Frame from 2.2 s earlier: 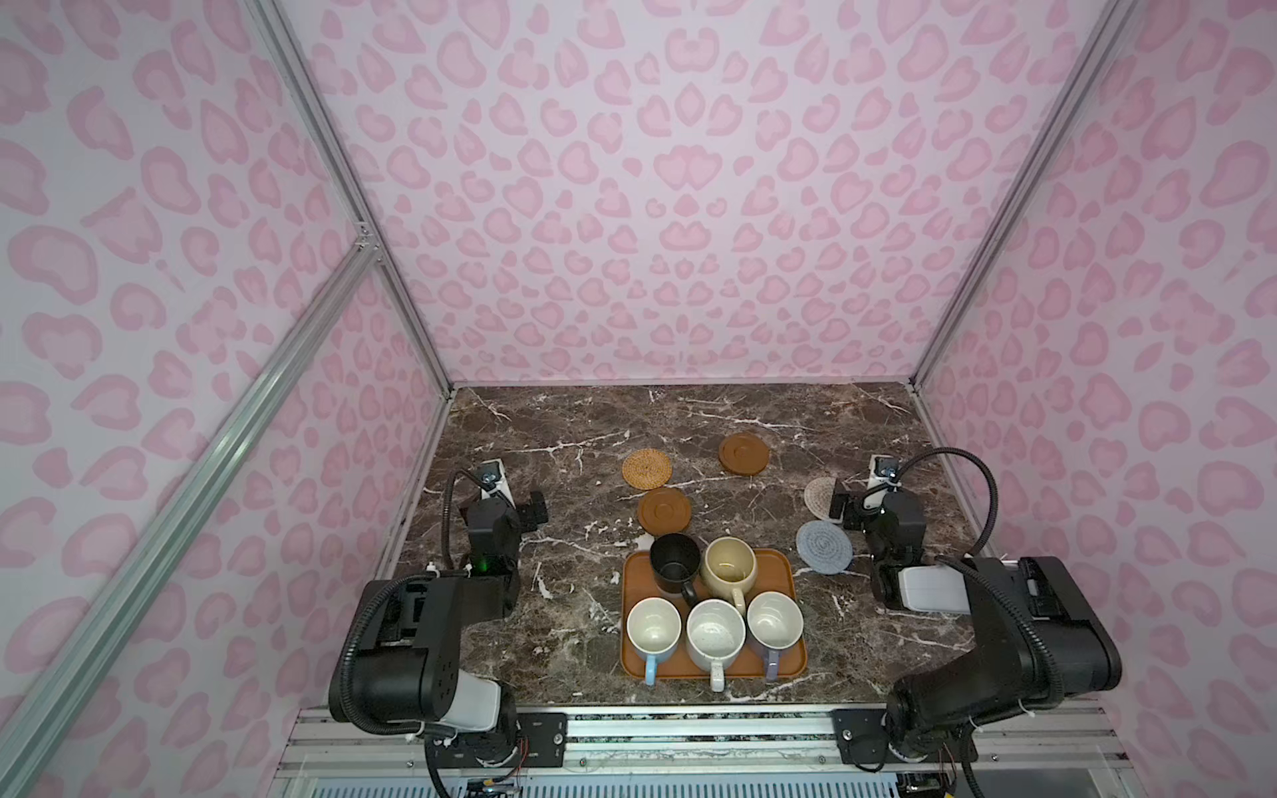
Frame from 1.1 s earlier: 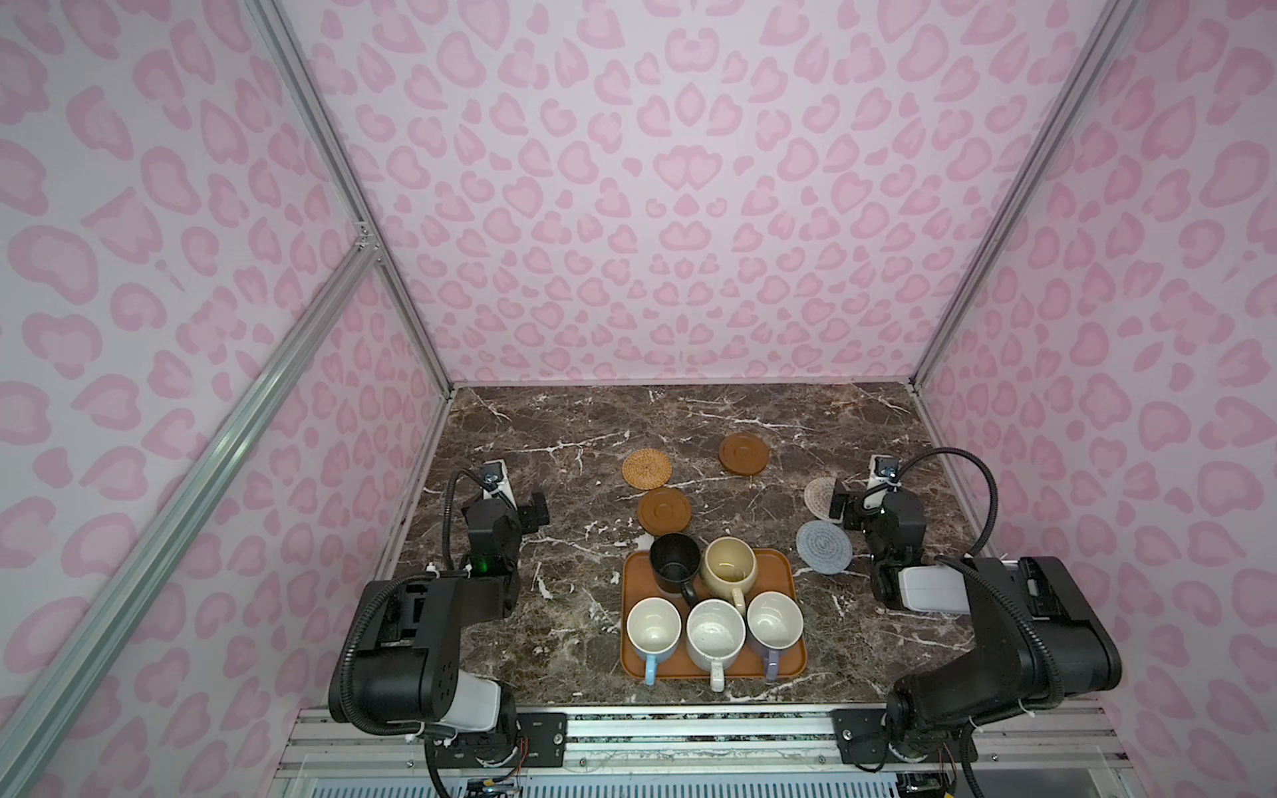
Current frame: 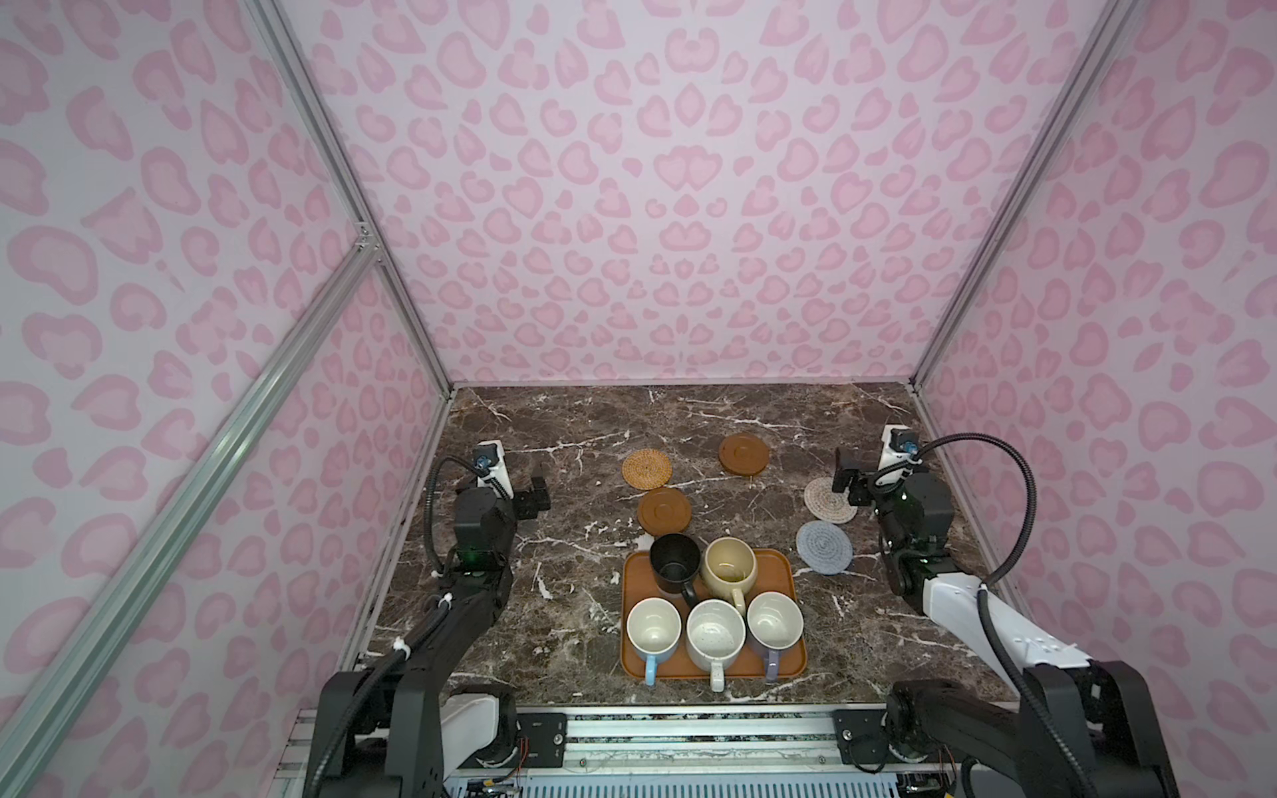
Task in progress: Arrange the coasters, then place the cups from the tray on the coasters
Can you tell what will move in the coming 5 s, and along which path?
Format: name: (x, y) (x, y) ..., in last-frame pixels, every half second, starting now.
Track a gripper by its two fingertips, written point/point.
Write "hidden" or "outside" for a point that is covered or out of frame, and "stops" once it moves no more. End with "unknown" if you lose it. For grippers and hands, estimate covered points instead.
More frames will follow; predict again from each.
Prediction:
light woven rattan coaster: (646, 469) (646, 469) (646, 469) (646, 469) (632, 474) (607, 483) stops
robot's left gripper: (488, 468)/(540, 464) (510, 443)/(550, 425) (596, 447)/(641, 441) (619, 464)/(655, 463) (613, 466)/(637, 465) (582, 484)/(606, 480) (573, 489)/(603, 483) (571, 466)/(612, 456) (572, 473)/(614, 457) stops
robot's right gripper: (839, 449)/(893, 451) (831, 436)/(871, 450) (743, 452)/(785, 452) (717, 475)/(755, 468) (713, 481)/(750, 473) (699, 486)/(734, 474) (690, 487)/(723, 475) (681, 493)/(714, 479) (666, 503)/(696, 487) (665, 505)/(693, 489) (658, 490)/(683, 478)

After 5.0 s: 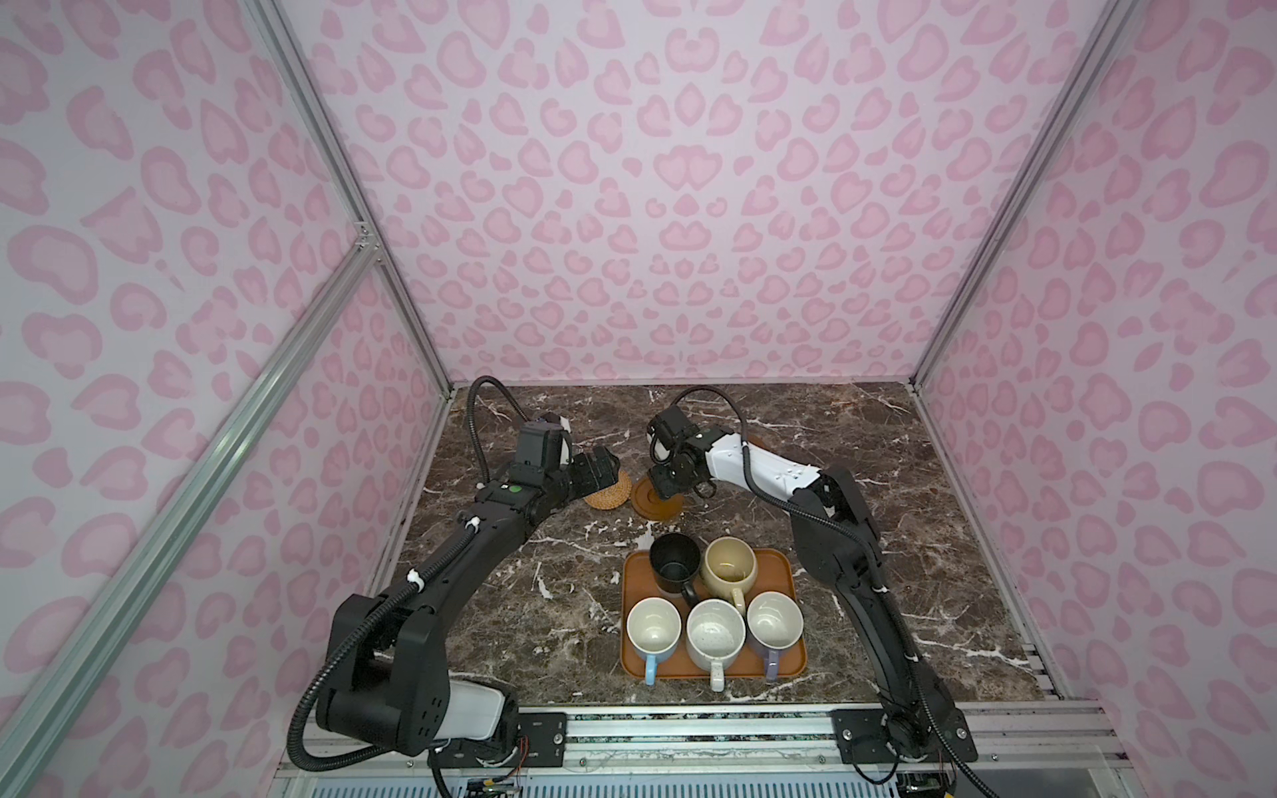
robot's left gripper: (578, 479)/(619, 462) (578, 480)/(618, 463) (579, 480)/(619, 463) (579, 480)/(620, 464) (579, 480)/(620, 463) (581, 480)/(621, 463) (613, 456)/(654, 446) (652, 455)/(694, 448) (660, 461)/(701, 454) (649, 466)/(692, 461) (641, 469)/(685, 464)
robot's right gripper: (658, 490)/(683, 478) (660, 475)/(685, 465) (659, 473)/(684, 463) (664, 477)/(688, 467) (665, 480)/(689, 471) (659, 462)/(684, 452) (685, 450)/(729, 437) (737, 438)/(780, 433) (738, 449)/(770, 444) (738, 452)/(765, 448) (734, 455)/(758, 449)

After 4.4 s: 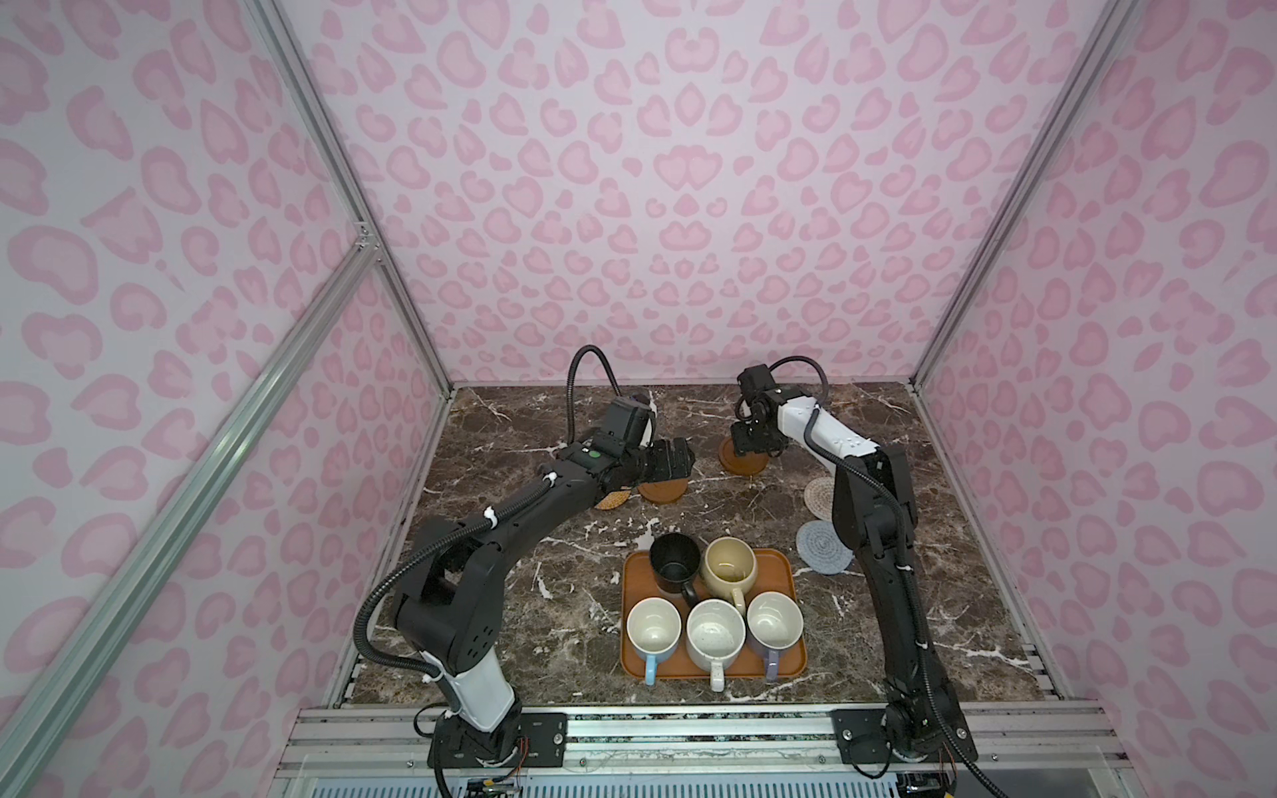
brown wooden coaster: (742, 453) (737, 459) (731, 466) (724, 474) stops
blue-grey woven coaster: (824, 547) (824, 547) (824, 547) (824, 547) (824, 547) (824, 547) (824, 547) (824, 547) (823, 547) (822, 547) (802, 529)
robot's left gripper: (652, 465)/(695, 459) (642, 469)/(686, 465) (639, 473)/(683, 469) (636, 472)/(681, 468) (635, 472)/(680, 467) (635, 472)/(679, 467) (628, 464)/(673, 460) (643, 468)/(686, 467) (676, 473)/(721, 475) stops
robot's right gripper: (739, 452)/(766, 447) (736, 454)/(760, 448) (723, 464)/(746, 458) (713, 477)/(735, 469) (711, 479)/(732, 471) (707, 471)/(732, 462) (718, 470)/(765, 457) (768, 492)/(821, 484) (793, 538)/(830, 539) (797, 548)/(824, 550) (778, 531)/(803, 532)

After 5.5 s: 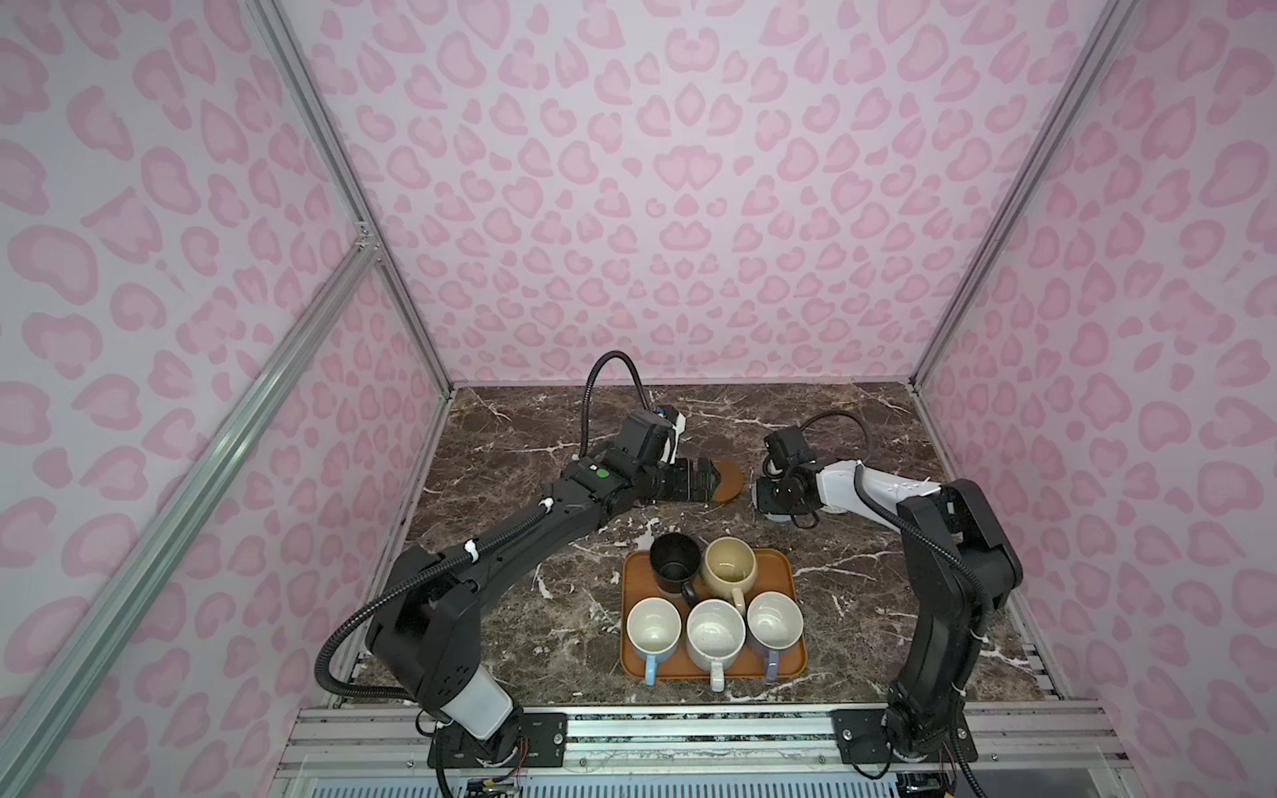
robot's left gripper: (676, 478)/(721, 479) (675, 478)/(720, 479) (674, 476)/(720, 477) (673, 475)/(718, 477) (678, 485)/(724, 489) (688, 499)/(733, 508) (699, 490)/(745, 498) (693, 490)/(739, 498) (688, 492)/(734, 500) (664, 492)/(713, 499) (613, 521)/(663, 514)
robot's right gripper: (759, 504)/(781, 505) (754, 488)/(778, 489) (752, 487)/(777, 488) (754, 480)/(781, 481) (783, 492)/(816, 493) (811, 515)/(840, 519) (819, 506)/(843, 510) (817, 497)/(840, 502) (816, 492)/(838, 496) (798, 467)/(839, 470) (795, 520)/(847, 517)

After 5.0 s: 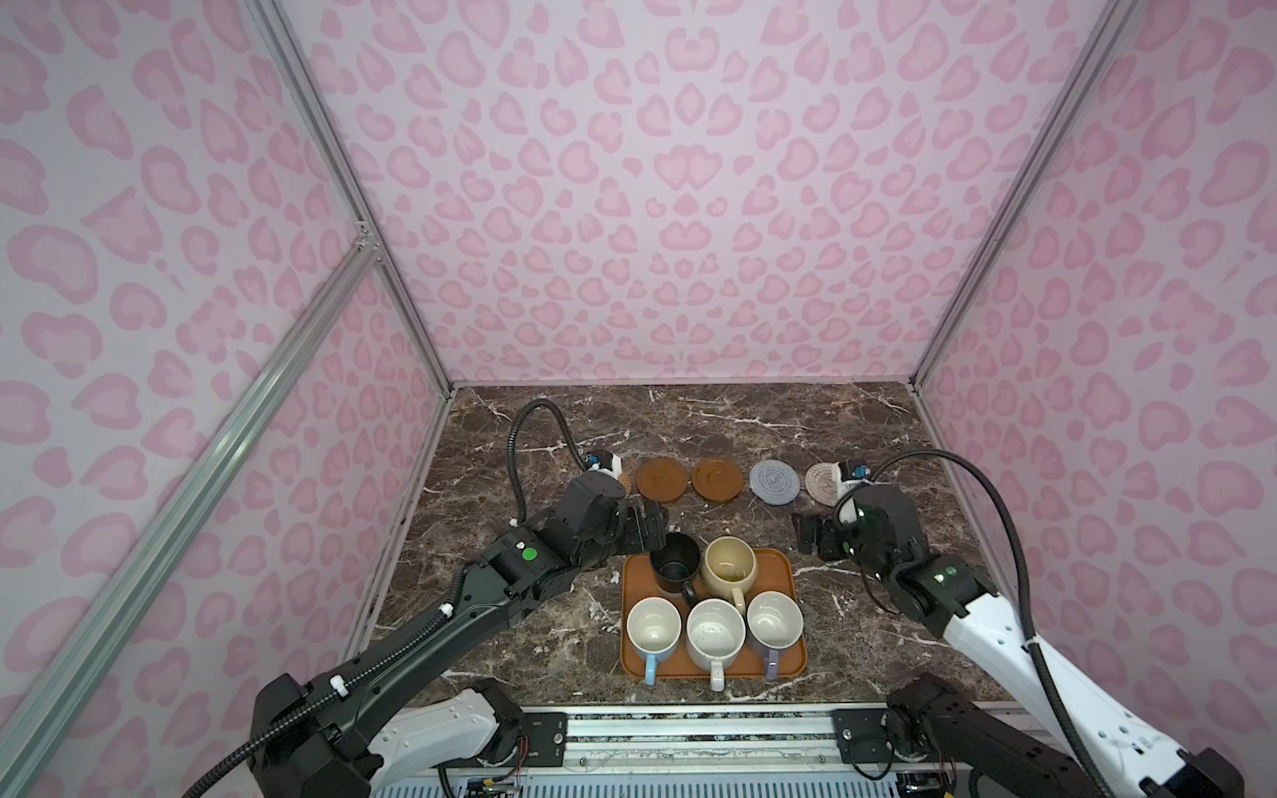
black mug: (676, 563) (676, 563) (676, 563) (676, 563) hidden hidden hidden hidden hidden hidden (678, 535)
robot's left gripper: (616, 519)/(666, 513) (627, 559)/(661, 549) (661, 575)/(691, 567) (662, 579)/(692, 570) (661, 577)/(691, 569) (665, 579)/(697, 572) (669, 580)/(700, 575) (667, 579)/(691, 575) (675, 579)/(684, 577) (675, 578)/(683, 577) (671, 559)/(679, 559)
robot's right gripper: (793, 517)/(846, 513) (790, 528)/(836, 524) (770, 534)/(814, 528) (779, 533)/(825, 528) (782, 532)/(828, 528) (782, 533)/(828, 528) (782, 535)/(828, 530) (782, 536)/(828, 531) (782, 535)/(828, 531) (780, 536)/(825, 532) (763, 530)/(801, 523)

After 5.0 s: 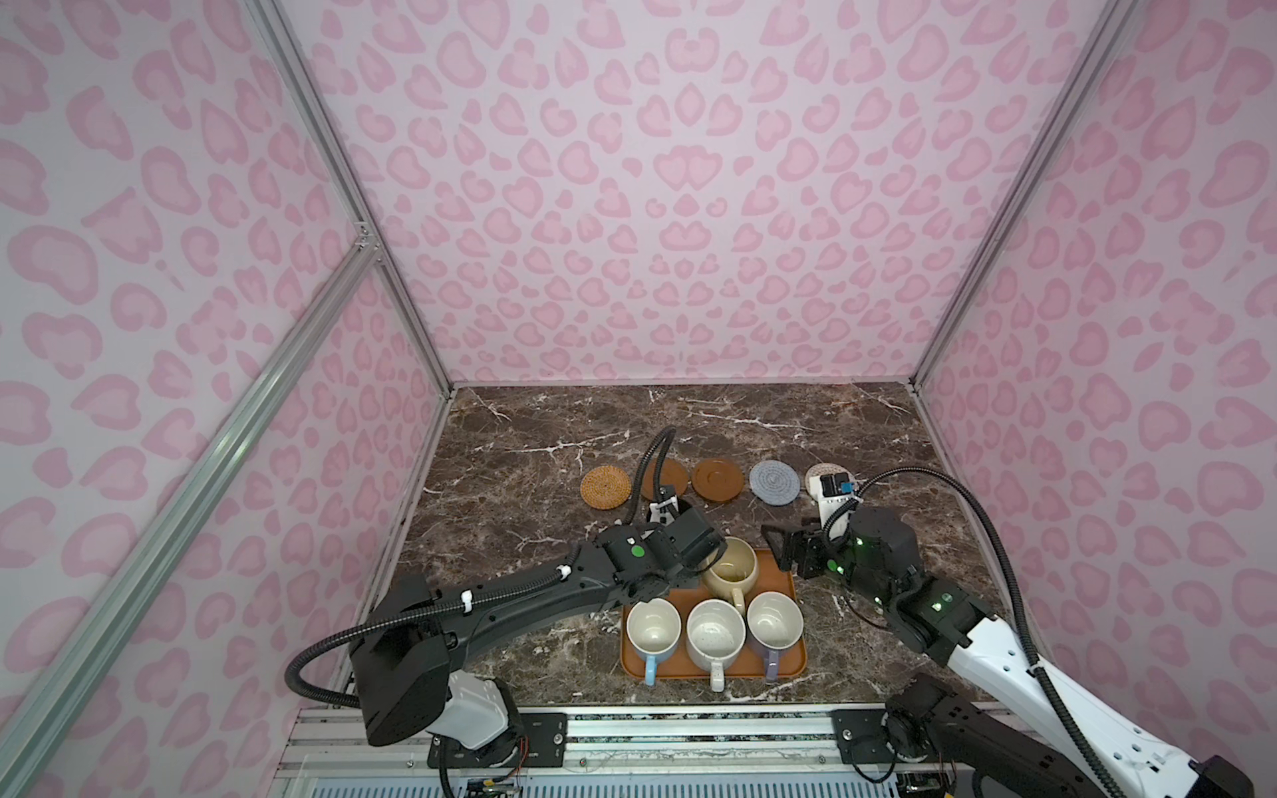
black mug: (678, 535) (639, 491) (611, 470) stops
robot's left gripper: (669, 556)/(678, 556) (635, 515)/(644, 514) (610, 501)/(618, 500) (602, 491)/(609, 490) (601, 491)/(609, 491) (604, 489)/(612, 488) (600, 489)/(613, 487) (574, 495)/(623, 485) (593, 523)/(639, 512) (625, 542)/(669, 539) (629, 547)/(675, 544)
robot's right gripper: (761, 529)/(799, 521) (724, 502)/(762, 492) (689, 487)/(727, 474) (665, 484)/(700, 469) (664, 485)/(698, 471) (665, 490)/(699, 476) (666, 492)/(701, 479) (666, 499)/(708, 482) (719, 545)/(768, 527) (729, 578)/(767, 564) (724, 581)/(754, 569)

